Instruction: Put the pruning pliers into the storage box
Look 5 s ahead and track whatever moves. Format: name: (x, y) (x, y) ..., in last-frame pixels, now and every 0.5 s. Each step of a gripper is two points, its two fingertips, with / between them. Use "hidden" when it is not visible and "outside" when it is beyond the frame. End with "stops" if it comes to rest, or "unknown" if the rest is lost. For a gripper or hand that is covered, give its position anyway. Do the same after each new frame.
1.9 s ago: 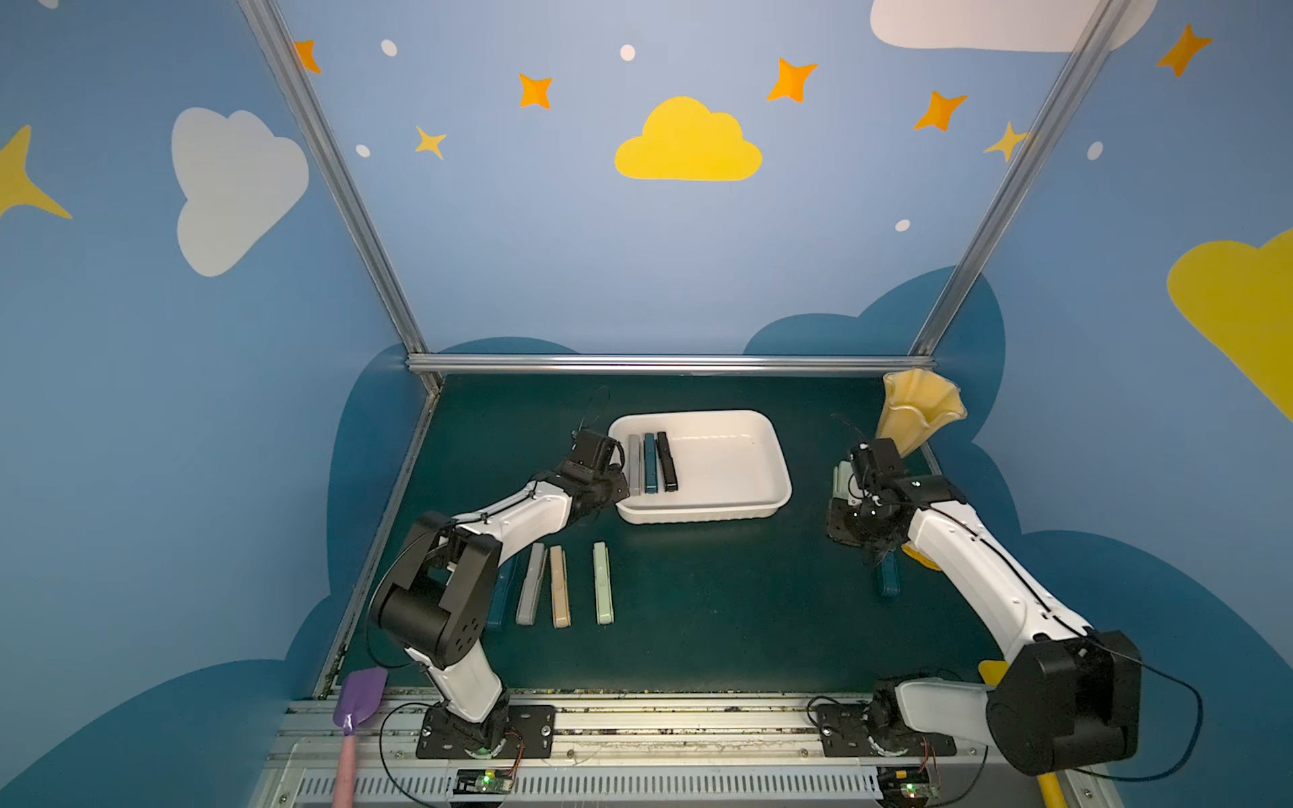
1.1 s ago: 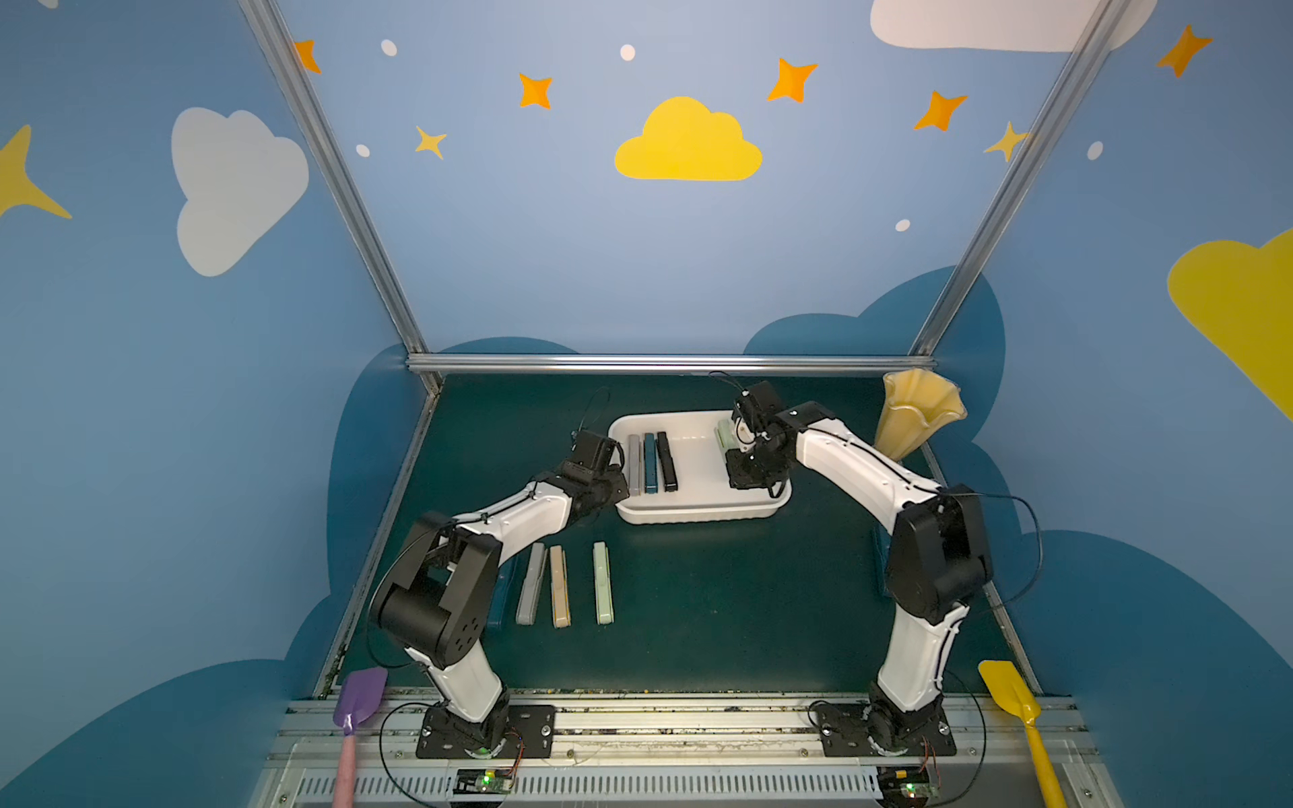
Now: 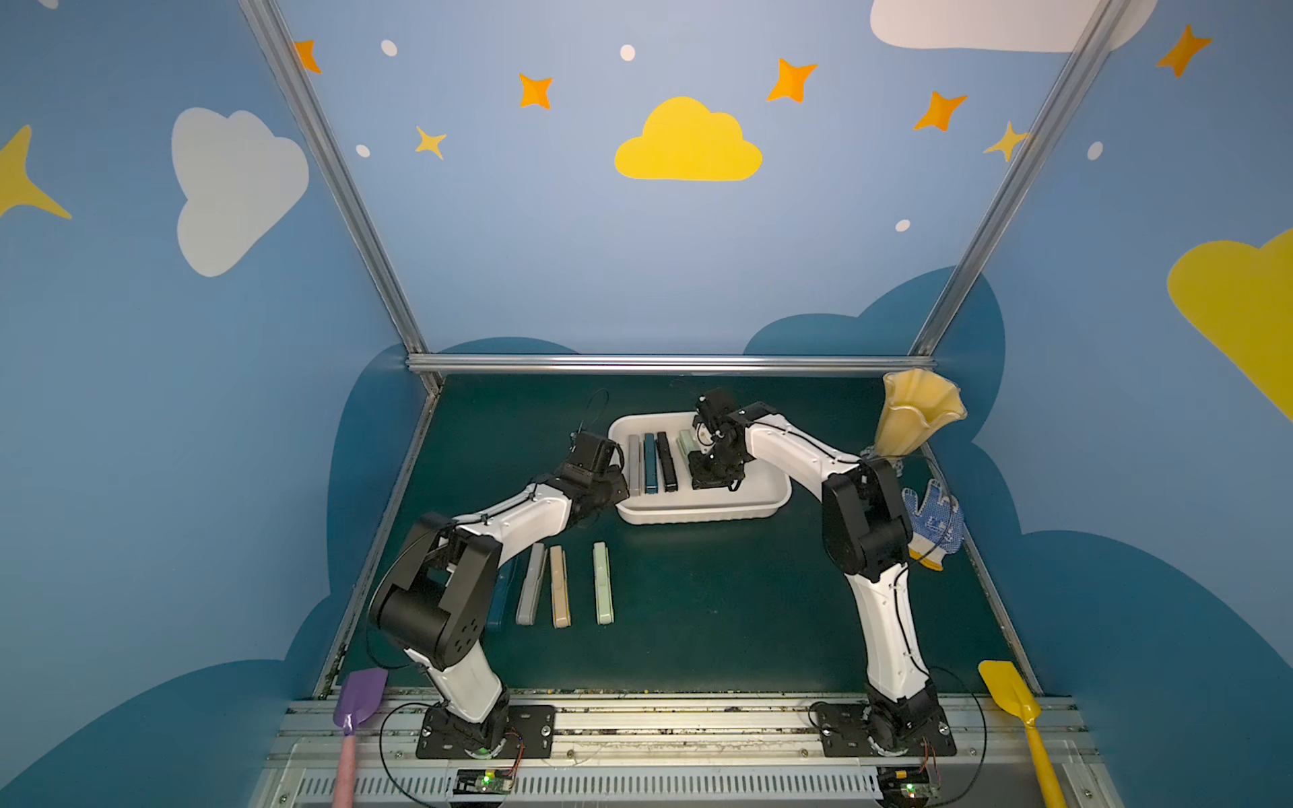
right gripper: (685, 465)/(701, 461) (679, 467)/(695, 463) (673, 467)/(689, 463) (673, 467)/(689, 463) (674, 464)/(693, 461) (683, 453)/(703, 452) (691, 451)/(709, 451) (691, 460)/(708, 460) (704, 455)/(720, 455) (758, 459)/(778, 461) (854, 529)/(879, 539)

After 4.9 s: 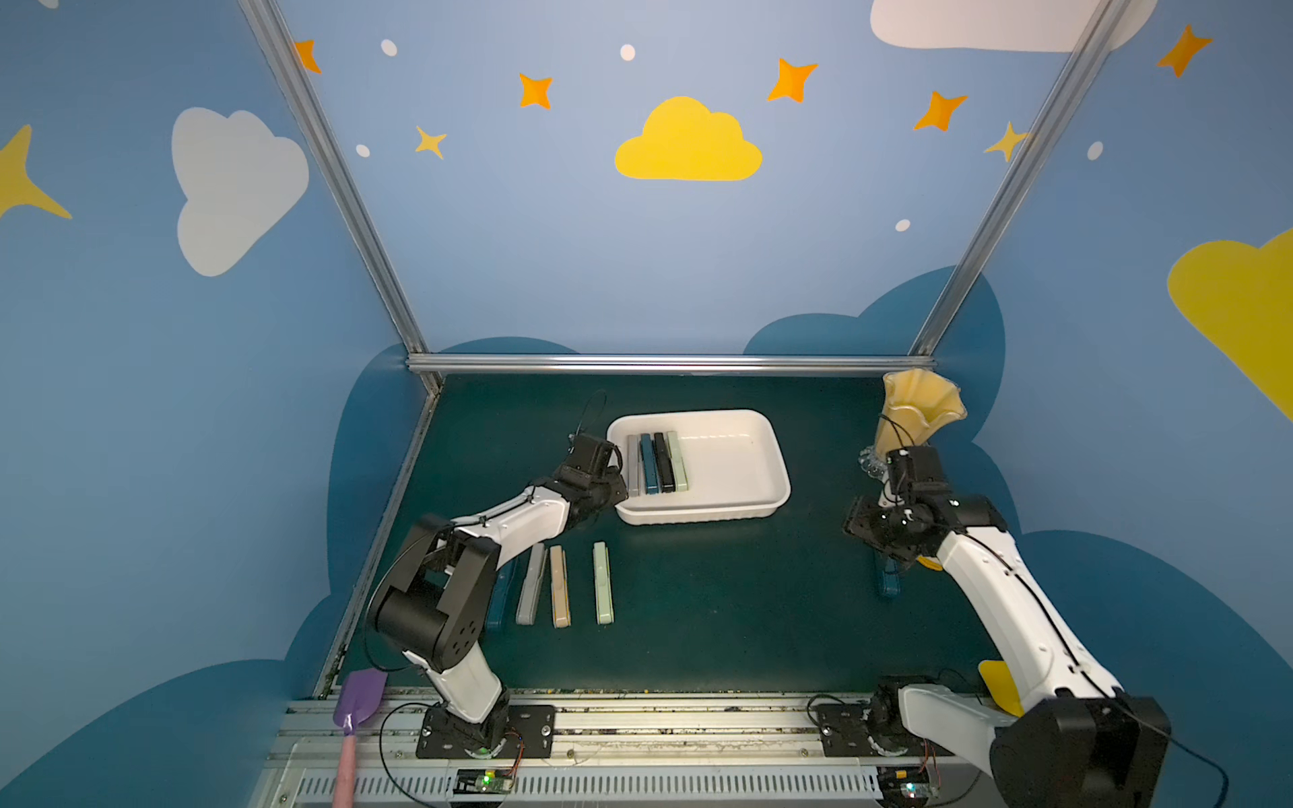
teal pruning pliers: (885, 560) (885, 560) (884, 558) (882, 556) (880, 555) (878, 555) (871, 546) (840, 507) (809, 468) (758, 448) (705, 452)
right gripper: (851, 523)/(875, 533) (870, 552)/(895, 564) (873, 558)/(897, 571) (866, 552)/(892, 568) (862, 550)/(888, 566) (861, 553)/(885, 567) (855, 549)/(875, 560) (827, 517)/(847, 523) (799, 484)/(819, 485) (752, 465)/(771, 462) (703, 467)/(719, 461)

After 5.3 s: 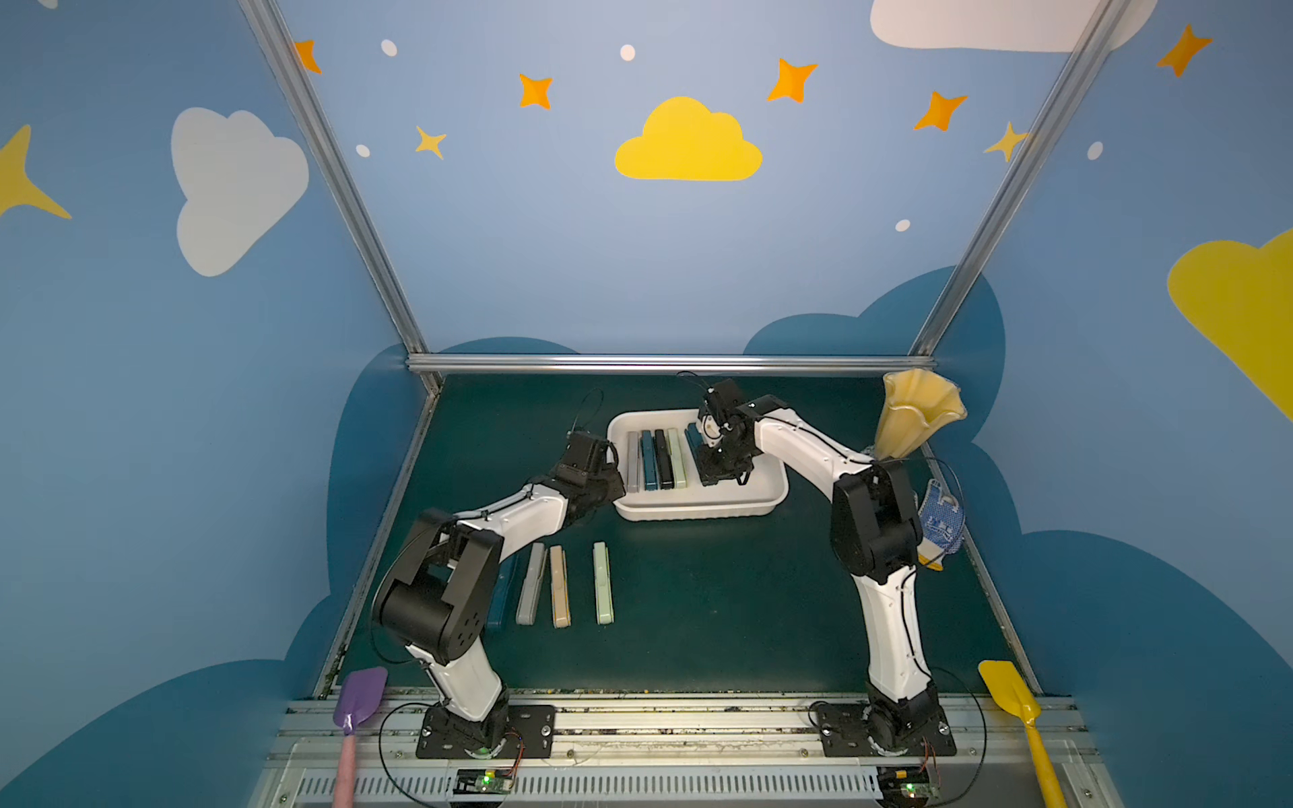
right gripper: (697, 467)/(713, 461) (691, 467)/(707, 461) (688, 465)/(704, 461) (686, 464)/(703, 460) (686, 458)/(705, 454) (689, 443)/(709, 442) (690, 436)/(708, 435) (691, 429)/(707, 429) (688, 431)/(702, 431) stops

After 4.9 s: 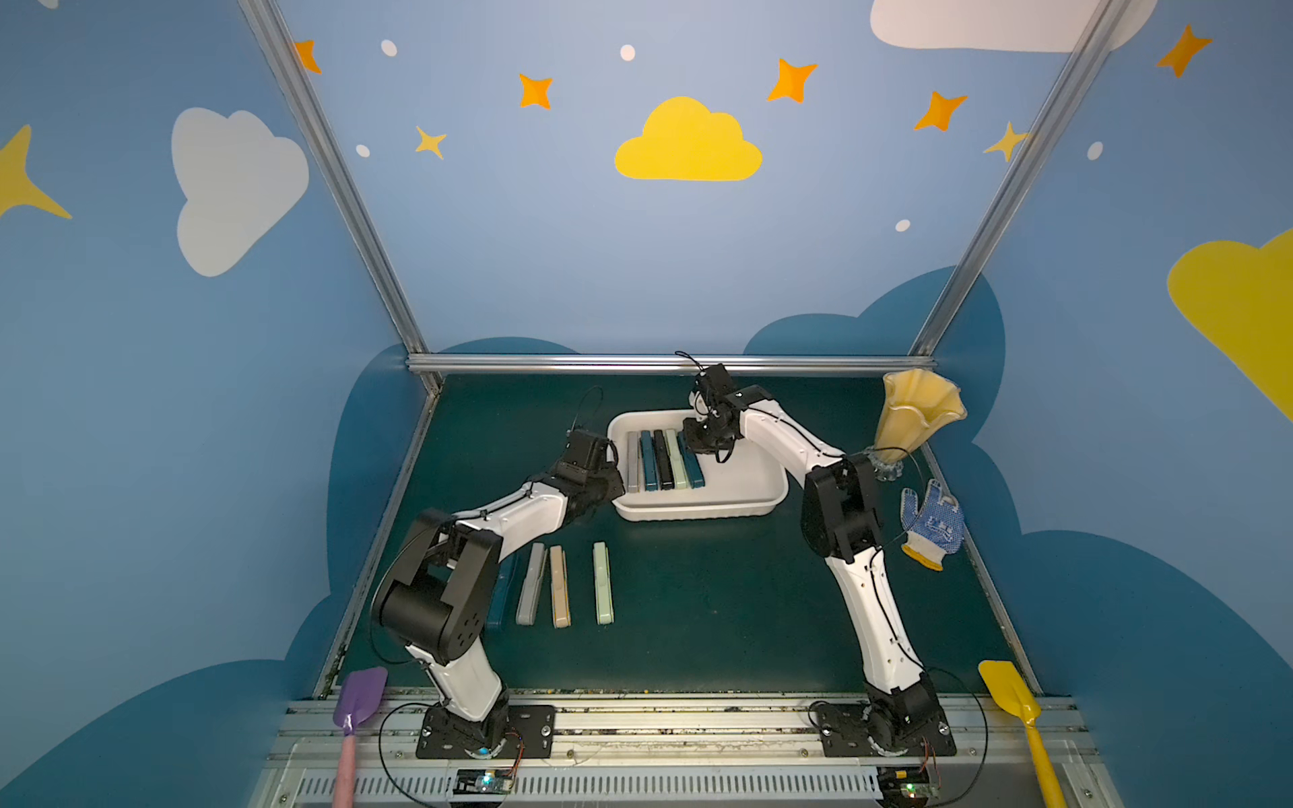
left gripper: (606, 483)/(618, 479) (606, 483)/(618, 479) (606, 483)/(618, 479) (606, 483)/(618, 479) (579, 481)/(597, 479) (548, 480)/(571, 480) (521, 490)/(547, 493) (503, 514)/(530, 518) stops
right gripper: (683, 436)/(697, 436) (682, 435)/(696, 435) (684, 433)/(698, 433) (665, 484)/(685, 485) (633, 531)/(657, 534) (609, 562)/(634, 563) (593, 583)/(619, 582) (591, 591)/(618, 588) (599, 594)/(625, 587) stops

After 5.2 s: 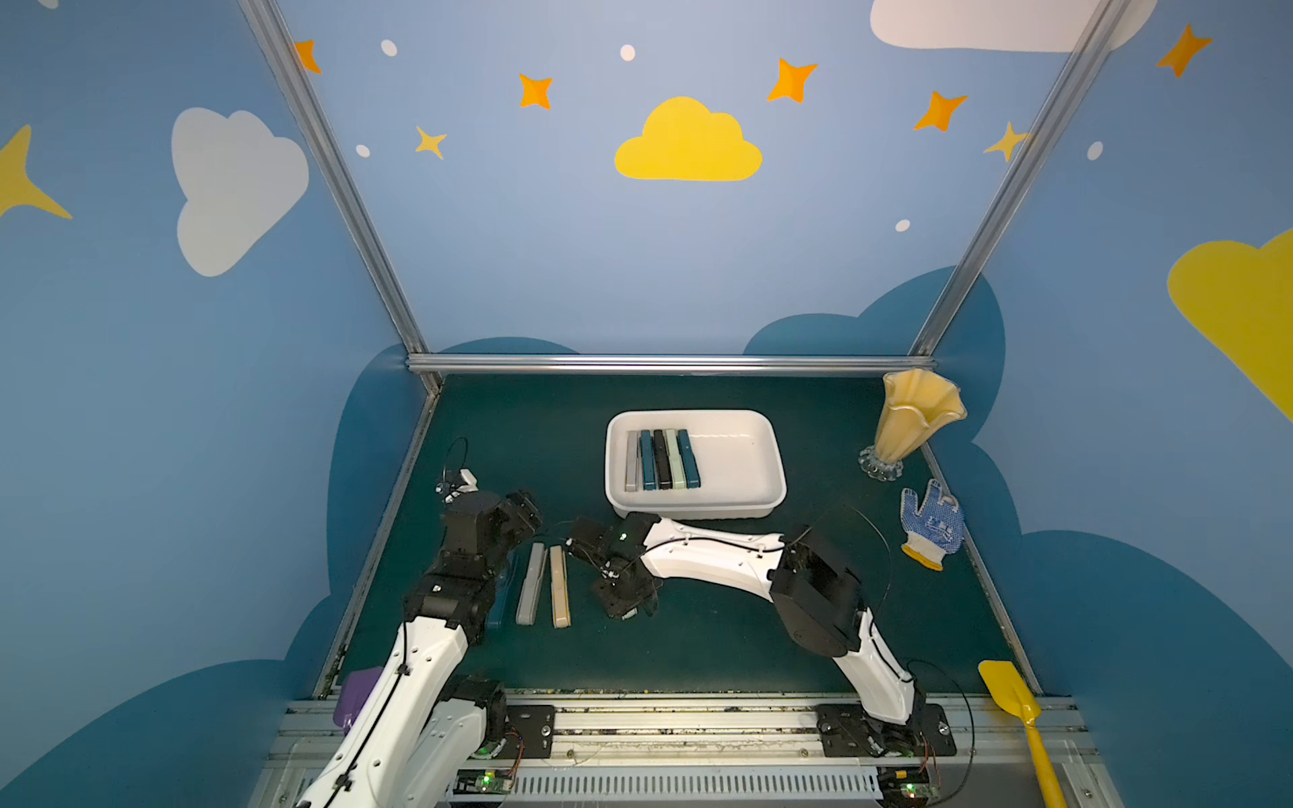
pale green pruning pliers: (616, 582) (618, 582) (670, 501) (712, 446) (723, 446) (715, 452) (709, 452) stops
left gripper: (511, 515)/(537, 519) (511, 517)/(537, 521) (526, 515)/(553, 519) (539, 525)/(568, 529) (547, 556)/(578, 560) (547, 572)/(578, 576) stops
right gripper: (608, 594)/(628, 584) (610, 594)/(630, 584) (662, 520)/(682, 513) (704, 465)/(723, 462) (715, 455)/(733, 452) (707, 459)/(725, 454) (701, 459)/(719, 454) stops

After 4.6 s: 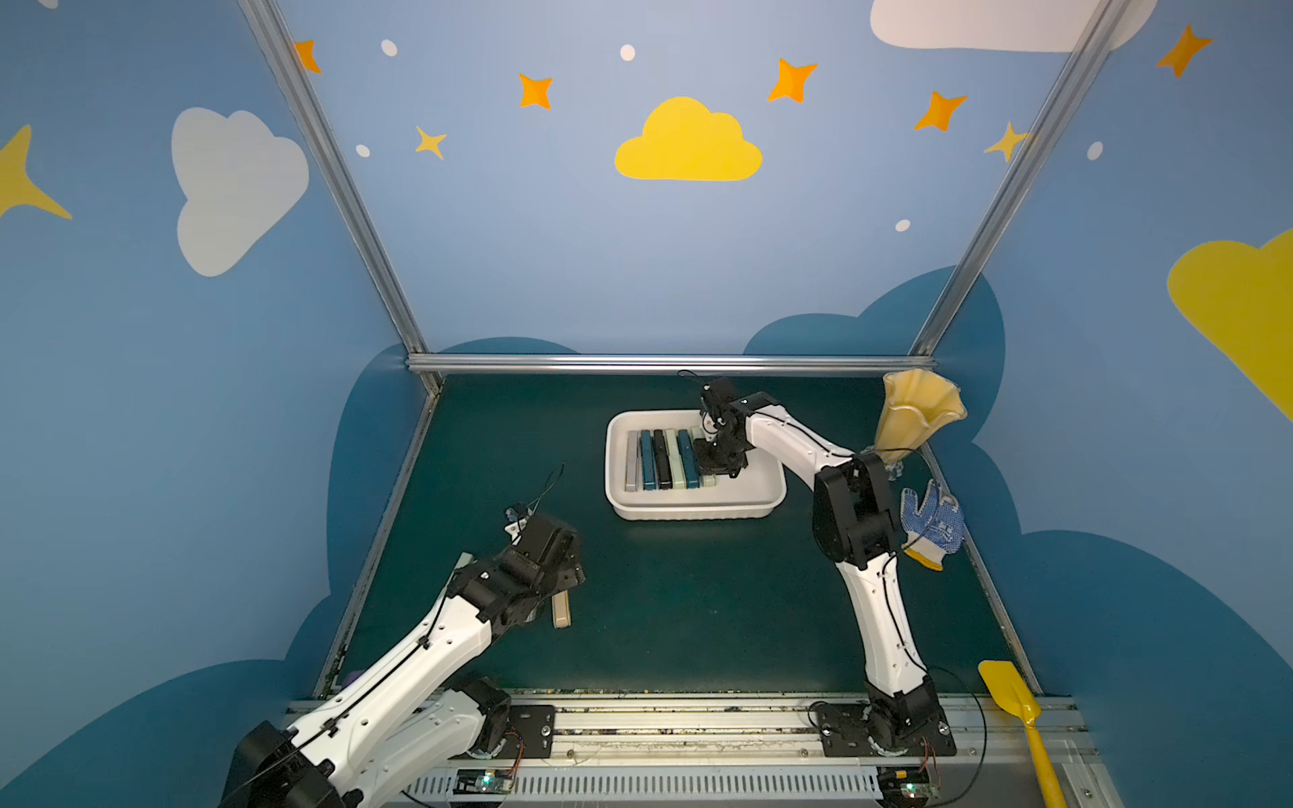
beige pruning pliers: (560, 586) (560, 586) (560, 586) hidden hidden hidden hidden (624, 515) hidden hidden hidden
left gripper: (547, 578)/(578, 580) (547, 578)/(578, 582) (548, 597)/(581, 599) (552, 610)/(582, 610) (554, 611)/(576, 611) (561, 600)/(584, 600) (591, 560)/(613, 558) (623, 523)/(645, 521) (668, 500)/(689, 501) (713, 476)/(733, 481) (737, 466)/(757, 472)
right gripper: (697, 459)/(715, 454) (695, 457)/(715, 454) (708, 436)/(728, 435) (728, 429)/(748, 429) (734, 434)/(754, 434) (757, 433)/(777, 435) (773, 436)/(793, 440) (788, 439)/(808, 445) (797, 440)/(816, 450) (807, 442)/(824, 454) (811, 442)/(827, 457)

